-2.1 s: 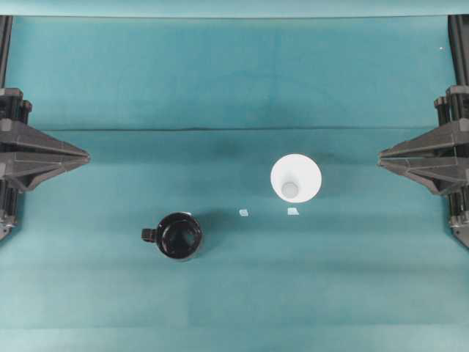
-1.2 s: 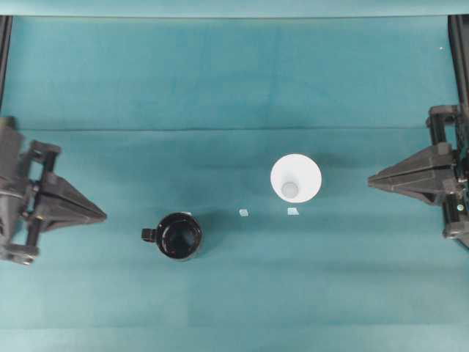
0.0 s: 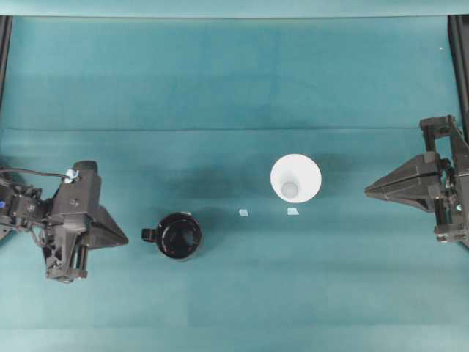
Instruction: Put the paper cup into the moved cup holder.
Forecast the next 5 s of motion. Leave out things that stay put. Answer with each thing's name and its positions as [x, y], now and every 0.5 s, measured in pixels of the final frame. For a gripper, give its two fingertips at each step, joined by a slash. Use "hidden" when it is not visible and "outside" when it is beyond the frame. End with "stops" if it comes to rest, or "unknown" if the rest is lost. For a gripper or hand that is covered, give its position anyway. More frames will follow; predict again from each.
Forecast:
black cup holder with handle: [177, 236] [177, 236] [177, 236] [177, 236] [177, 236] [177, 236] [183, 235] [188, 234] [204, 229] [227, 215] [250, 201]
robot's left gripper: [127, 235]/[126, 245] [130, 213]/[127, 258] [141, 210]/[139, 255] [154, 211]/[152, 255] [153, 211]/[150, 254] [156, 212]/[153, 255] [155, 219]/[153, 248] [159, 228]/[158, 239] [180, 227]/[178, 238] [205, 204]/[204, 216] [228, 193]/[228, 205]

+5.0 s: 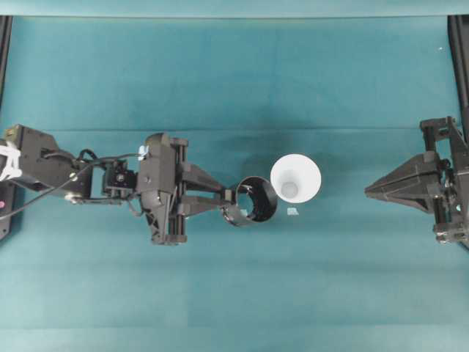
robot's left gripper: [228, 193]/[228, 204] [234, 187]/[234, 198] [224, 201]/[223, 212] [220, 203]/[220, 214] [219, 194]/[219, 205] [221, 197]/[221, 211] [218, 185]/[219, 226] [198, 182]/[198, 225] [181, 179]/[181, 222] [175, 180]/[176, 223] [175, 180]/[175, 224]
robot's right gripper: [371, 190]/[371, 188] [371, 190]/[371, 188] [371, 190]/[371, 188] [371, 190]/[371, 188] [371, 189]/[371, 187] [372, 190]/[372, 188] [373, 191]/[373, 189] [346, 178]/[351, 164] [306, 174]/[328, 136] [294, 174]/[318, 139] [300, 180]/[323, 149]

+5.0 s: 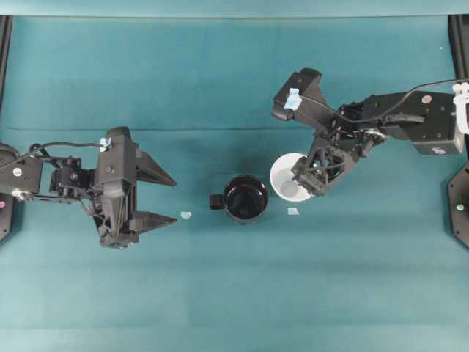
white paper cup: [295, 177] [296, 175] [302, 167] [269, 168] [255, 176] [251, 185] [246, 194] stops
robot's right gripper: [299, 180]/[323, 149] [299, 171]/[312, 154] [315, 157]/[315, 157] [278, 148]/[278, 148] [254, 173]/[254, 173] [258, 174]/[258, 174] [256, 177]/[256, 177] [255, 180]/[256, 178] [247, 188]/[260, 170] [243, 187]/[265, 157] [242, 187]/[264, 156]

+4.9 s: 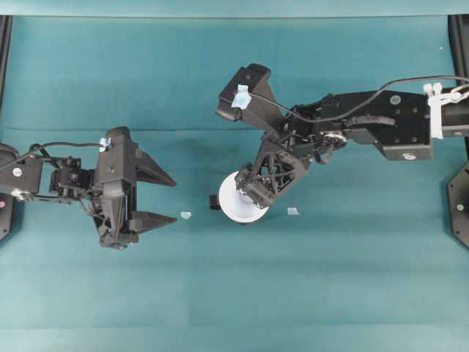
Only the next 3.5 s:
robot's right gripper: [243, 187]/[264, 156] [251, 188]/[271, 155] [266, 184]/[285, 150] [280, 193]/[294, 155] stops

